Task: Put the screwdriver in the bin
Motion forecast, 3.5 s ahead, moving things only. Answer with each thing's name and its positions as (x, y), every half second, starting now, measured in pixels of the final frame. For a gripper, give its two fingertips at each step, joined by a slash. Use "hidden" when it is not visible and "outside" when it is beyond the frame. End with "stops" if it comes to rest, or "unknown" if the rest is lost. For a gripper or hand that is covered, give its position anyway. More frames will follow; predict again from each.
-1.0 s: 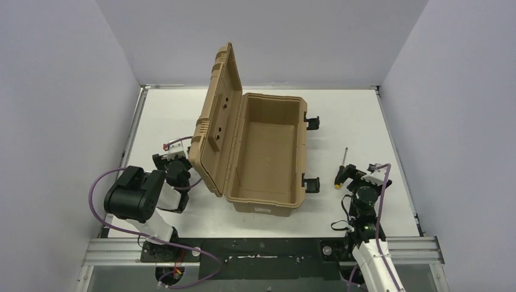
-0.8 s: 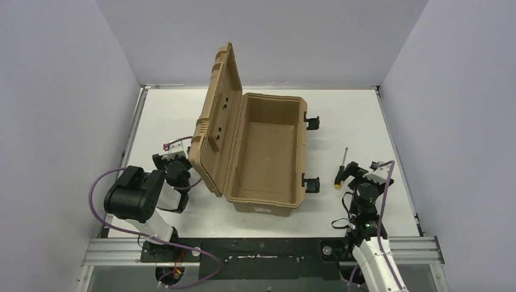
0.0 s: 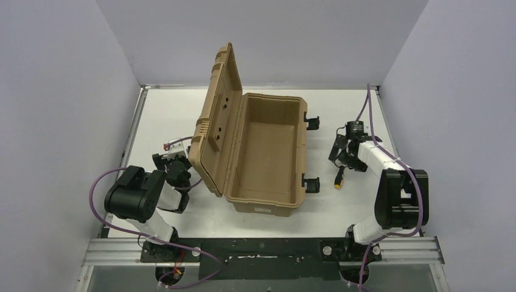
black and yellow screwdriver: (341, 169) (341, 165) (303, 89) (272, 151) (269, 160) stops
right gripper: (332, 159)/(360, 169) (338, 166)/(344, 169) (298, 100)/(305, 102) (270, 157)/(277, 157) (264, 165)/(276, 163) (266, 144)/(296, 141) (304, 132)/(344, 135) (339, 150)/(381, 158)

